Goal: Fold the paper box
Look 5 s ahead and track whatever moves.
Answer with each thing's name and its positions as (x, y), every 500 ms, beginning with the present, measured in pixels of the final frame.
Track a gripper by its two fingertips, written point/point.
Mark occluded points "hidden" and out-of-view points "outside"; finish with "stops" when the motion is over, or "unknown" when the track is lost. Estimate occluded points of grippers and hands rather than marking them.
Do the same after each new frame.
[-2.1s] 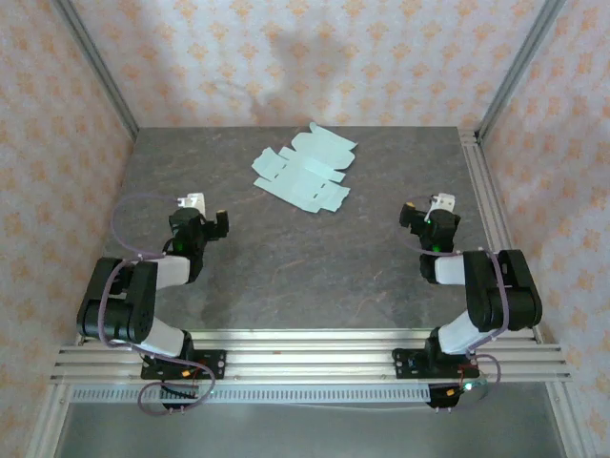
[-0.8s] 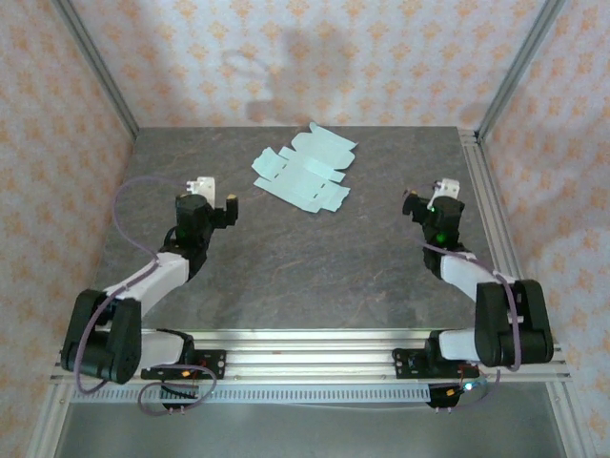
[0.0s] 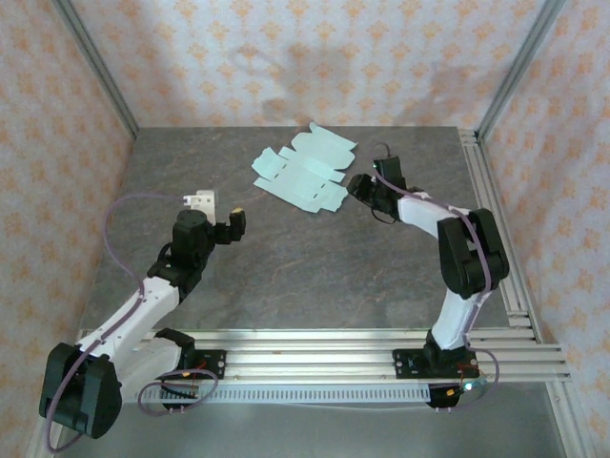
light blue paper box: (306, 170) (306, 170) (302, 172) (291, 195) (300, 239) (305, 246) (305, 251) (306, 254) (314, 251) stops
robot's left gripper: (202, 209)/(237, 210) (201, 212)/(236, 213) (200, 214)/(235, 214) (202, 217)/(237, 218) (223, 212)/(255, 217) (252, 208)/(281, 207) (268, 215)/(285, 210) (258, 242)/(276, 235) (260, 256)/(289, 249) (299, 241)/(306, 239) (298, 247)/(305, 245)
robot's right gripper: (352, 186)/(362, 192) (342, 194)/(348, 199) (337, 194)/(337, 194) (336, 201)/(336, 201) (344, 220)/(347, 219) (349, 215)/(368, 211) (321, 254)/(341, 253) (330, 238)/(351, 240) (330, 215)/(350, 218) (358, 225)/(381, 232) (358, 238)/(370, 244)

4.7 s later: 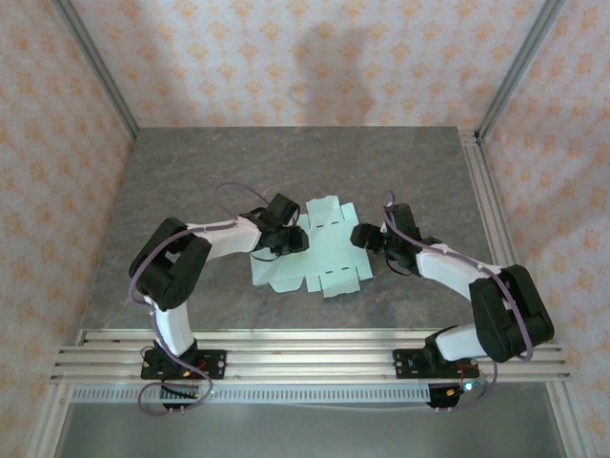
robot's left gripper: (298, 247)/(305, 245) (299, 247)/(306, 245) (299, 246)/(307, 244) (281, 229)/(303, 224) (258, 239)/(286, 228) (241, 239)/(269, 227) (240, 240)/(269, 227) (242, 238)/(271, 226) (253, 233)/(283, 223) (268, 214)/(294, 213) (282, 219)/(302, 220)
robot's right gripper: (356, 235)/(378, 242) (355, 237)/(364, 243) (356, 242)/(356, 242) (361, 234)/(361, 234) (358, 234)/(358, 234) (355, 234)/(355, 234) (357, 234)/(358, 234) (355, 235)/(355, 235) (345, 233)/(345, 233) stops

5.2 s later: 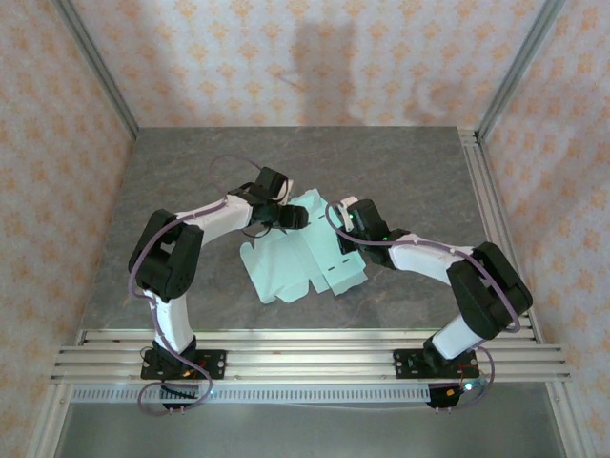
robot's left gripper: (285, 220)/(304, 221) (294, 222)/(312, 224) (295, 236)/(312, 236) (297, 232)/(316, 233) (298, 235)/(315, 234) (299, 207)/(323, 203) (310, 188)/(332, 186) (313, 204)/(332, 203) stops

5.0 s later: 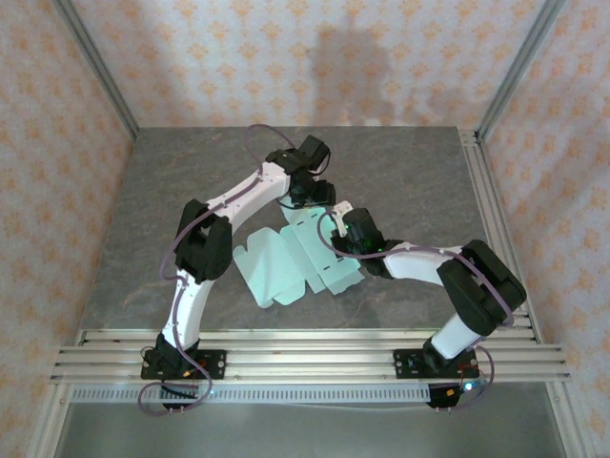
light blue paper box: (297, 254) (297, 252) (297, 253) (297, 253) (297, 252) (297, 251) (298, 247) (299, 243) stops
robot's left gripper: (312, 205)/(330, 203) (313, 212)/(328, 209) (322, 214)/(326, 213) (323, 214)/(327, 213) (323, 214)/(327, 213) (322, 214)/(328, 213) (309, 213)/(329, 207) (266, 191)/(299, 180) (244, 213)/(276, 203) (247, 212)/(278, 202) (253, 211)/(284, 201)
robot's right gripper: (337, 230)/(337, 230) (335, 227)/(335, 227) (335, 228)/(335, 228) (335, 229)/(335, 229) (335, 228)/(335, 228) (335, 228)/(335, 228) (337, 228)/(337, 228) (338, 225)/(338, 225) (342, 224)/(342, 224) (337, 232)/(350, 229) (343, 237)/(352, 235)

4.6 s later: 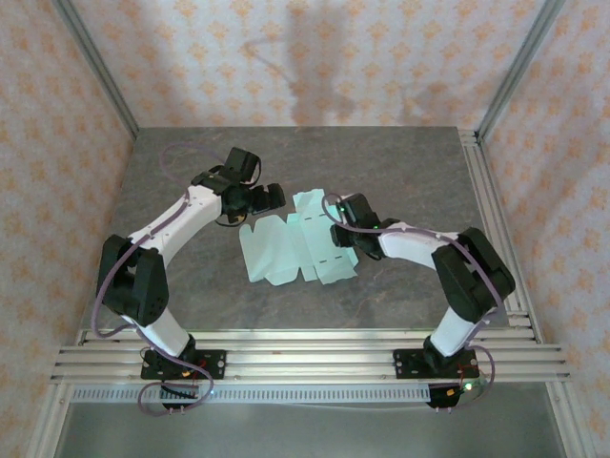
robot's left gripper: (247, 212)/(278, 202) (254, 211)/(284, 201) (296, 220)/(319, 214) (310, 218)/(327, 211) (320, 213)/(335, 206) (326, 204)/(341, 196) (323, 206)/(339, 198) (303, 210)/(323, 203) (287, 211)/(307, 204) (288, 211)/(309, 204) (282, 197)/(304, 189)

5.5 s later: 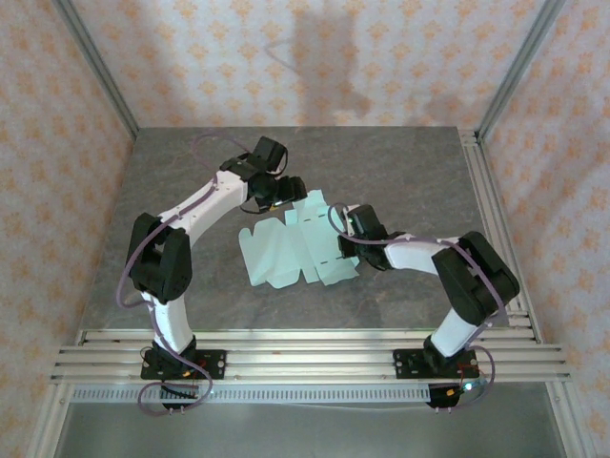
light blue paper box: (299, 243) (299, 243) (299, 244) (303, 240) (308, 234) (307, 233) (306, 231) (304, 236) (302, 244) stops
robot's left gripper: (278, 204)/(301, 196) (278, 204)/(301, 197) (277, 206)/(300, 198) (258, 204)/(286, 192) (245, 203)/(273, 189) (240, 203)/(268, 189) (232, 197)/(258, 181) (239, 189)/(261, 179) (259, 199)/(276, 193) (255, 204)/(274, 200) (257, 217)/(275, 212)
robot's right gripper: (343, 240)/(346, 239) (341, 237)/(345, 236) (343, 236)/(343, 235) (340, 226)/(340, 226) (347, 214)/(347, 214) (344, 207)/(344, 207) (330, 208)/(330, 208) (323, 212)/(323, 212) (321, 215)/(321, 215) stops

